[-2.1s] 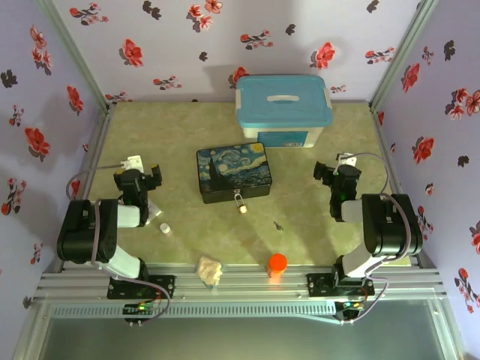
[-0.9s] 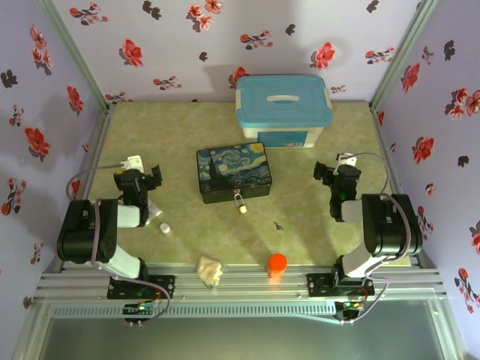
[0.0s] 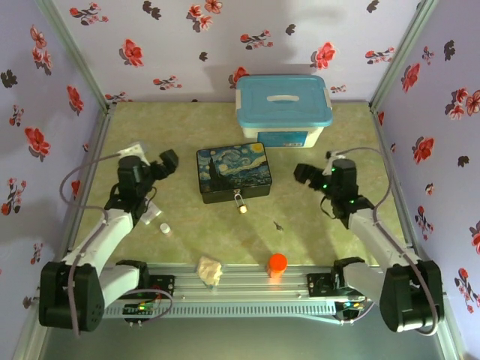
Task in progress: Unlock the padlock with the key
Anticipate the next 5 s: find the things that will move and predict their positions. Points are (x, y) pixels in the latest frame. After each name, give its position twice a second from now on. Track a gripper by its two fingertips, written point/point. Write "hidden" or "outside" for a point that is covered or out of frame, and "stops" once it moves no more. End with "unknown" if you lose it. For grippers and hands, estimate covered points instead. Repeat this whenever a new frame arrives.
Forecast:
small metal key: (278, 226) (278, 226) hidden hidden hidden (254, 198) (254, 199) (252, 200) (251, 202) (246, 195) (238, 183)
robot's left gripper: (150, 161)/(171, 152) (184, 185)/(205, 177) (197, 195)/(219, 187) (199, 195)/(221, 187) (200, 193)/(222, 185) (219, 183)/(236, 182) (238, 183)/(250, 185) (249, 189)/(255, 192) (250, 197)/(251, 197) (240, 190)/(240, 190) (235, 176)/(235, 176)
robot's right gripper: (300, 167)/(320, 173) (278, 213)/(291, 213) (274, 228)/(283, 227) (277, 229)/(284, 227) (281, 227)/(281, 227) (264, 205)/(264, 205) (253, 202)/(253, 202) (250, 208)/(250, 208) (250, 208)/(250, 208) (243, 201)/(255, 193) (240, 181)/(244, 178)

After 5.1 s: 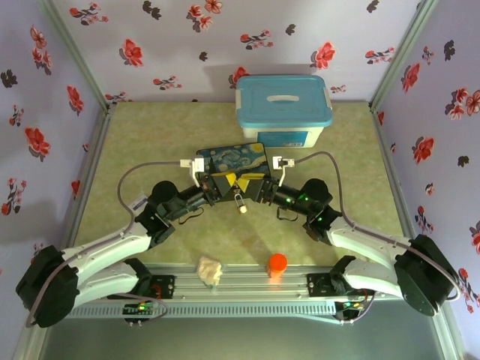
small metal key: (236, 181) (235, 178) (235, 176) (240, 180) (250, 188) (261, 197) (268, 204) (264, 206) (259, 207) (253, 209) (248, 206)
brass padlock: (241, 204) (241, 204) (241, 204) (241, 204) (241, 204) (241, 204) hidden hidden (237, 199) (237, 197) (237, 193)
robot's left gripper: (235, 175)/(235, 175) (235, 170)/(235, 170) (235, 169)/(235, 169) (231, 167)/(236, 169) (219, 181)/(232, 179) (228, 205)/(242, 204) (236, 205)/(246, 205) (241, 206)/(244, 206) (242, 205)/(244, 204) (241, 199)/(242, 198) (242, 194)/(243, 193)
robot's right gripper: (240, 181)/(243, 177) (236, 181)/(238, 178) (236, 178)/(236, 177) (239, 181)/(239, 181) (255, 190)/(255, 190) (269, 200)/(269, 200) (271, 205)/(271, 205) (268, 209)/(268, 209) (260, 211)/(260, 211) (256, 209)/(256, 209) (250, 207)/(250, 207)

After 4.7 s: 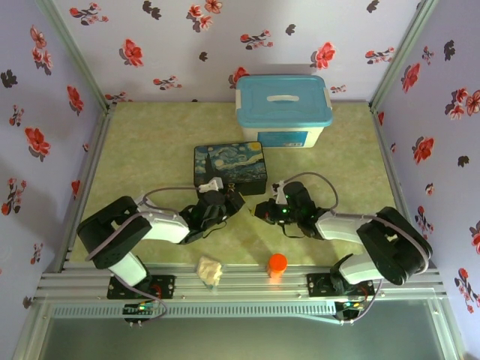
small metal key: (251, 210) (247, 203) (247, 201) (247, 199) (247, 198) (248, 196) (249, 197) (250, 196) (250, 195) (251, 193) (253, 189)
brass padlock: (237, 196) (237, 191) (237, 189) (238, 188) (238, 187) (238, 186) (239, 186) (239, 185) (240, 185) stops
robot's left gripper: (241, 198)/(243, 197) (242, 193)/(243, 191) (241, 190)/(242, 189) (241, 190)/(242, 189) (242, 190)/(243, 188) (243, 187)/(243, 186) (244, 188)/(245, 186) stops
robot's right gripper: (253, 211)/(253, 211) (249, 205)/(249, 205) (250, 201)/(250, 201) (251, 201)/(251, 201) (251, 200)/(251, 200) (251, 198)/(251, 198) (252, 198)/(252, 198) (252, 197)/(252, 197) (253, 195)/(253, 195) (253, 194)/(253, 194) (255, 189)/(255, 189)

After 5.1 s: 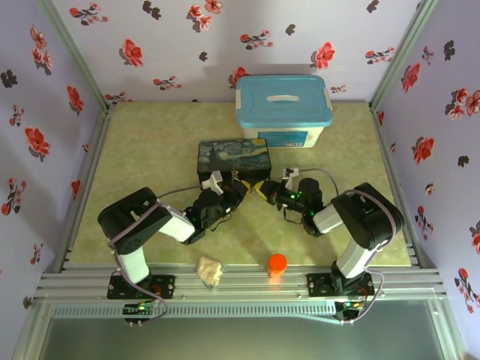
small metal key: (253, 187) (260, 195) (269, 199) (274, 196) (271, 189) (271, 186) (269, 185) (268, 185) (267, 185) (269, 182) (265, 181)
brass padlock: (244, 184) (248, 190) (251, 195) (254, 193) (251, 196) hidden hidden hidden hidden (250, 196) (250, 196)
Starry Night tin box: (234, 163) (240, 165) (248, 166) (254, 165) stops
robot's left gripper: (249, 186)/(249, 184) (252, 194)/(253, 193) (257, 196)/(258, 195) (248, 201)/(257, 193) (254, 187)/(260, 181) (263, 184)/(267, 180) (265, 186)/(268, 183) (266, 183)/(268, 181) (265, 180)/(265, 180) (263, 173)/(263, 173) (262, 186)/(262, 186)
robot's right gripper: (255, 186)/(255, 186) (260, 196)/(260, 196) (274, 197)/(274, 197) (280, 191)/(280, 191) (274, 185)/(274, 185) (278, 180)/(278, 180) (274, 179)/(274, 179) (273, 180)/(273, 180) (273, 181)/(273, 181) (278, 177)/(291, 179) (261, 188)/(267, 182)

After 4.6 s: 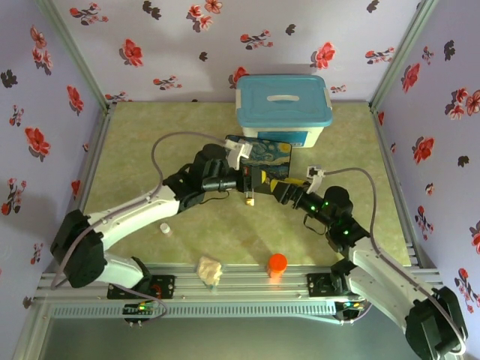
small metal key: (269, 181) (264, 181) (259, 181) (254, 181) (254, 182) (254, 183) (260, 187) (271, 193) (275, 198) (274, 201) (276, 206)
robot's left gripper: (265, 175)/(265, 175) (260, 185)/(260, 185) (255, 179)/(255, 179) (255, 177)/(255, 177) (255, 177)/(255, 177) (253, 175)/(256, 178) (235, 177)/(250, 180) (243, 198)/(255, 200) (244, 197)/(254, 199) (249, 198)/(255, 200) (256, 202)/(261, 203)
robot's right gripper: (274, 181)/(286, 180) (260, 188)/(263, 183) (260, 185)/(260, 181) (257, 186)/(257, 182) (256, 185)/(256, 184) (256, 184)/(256, 184) (266, 188)/(266, 188) (276, 197)/(276, 197) (277, 200)/(277, 200) (276, 201)/(276, 201) (279, 210)/(279, 210)

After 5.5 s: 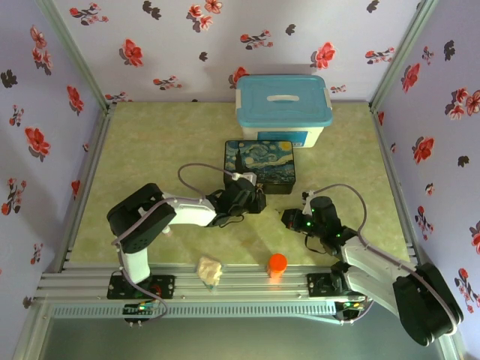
small metal key: (280, 212) (280, 210) (277, 211) (270, 204) (265, 198) (265, 200) (265, 199) (266, 197) (267, 198) (269, 198) (269, 195)
brass padlock: (259, 197) (260, 197) (258, 198) (249, 198) (246, 197) (251, 193) (253, 189) stops
Starry Night tin box: (259, 167) (259, 167) (257, 168) (248, 170) (240, 170) (244, 168) (245, 166) stops
robot's left gripper: (259, 200)/(264, 200) (262, 201)/(267, 201) (261, 202)/(263, 202) (251, 202)/(253, 201) (248, 199)/(249, 199) (253, 196)/(254, 195) (256, 192)/(257, 191) stops
robot's right gripper: (282, 214)/(282, 214) (285, 214)/(285, 214) (279, 215)/(279, 215) (270, 202)/(270, 202) (265, 196)/(265, 196) (269, 205)/(269, 205) (269, 199)/(269, 199) (267, 197)/(267, 197) (270, 199)/(270, 199) (273, 201)/(273, 201) (272, 196)/(272, 196)

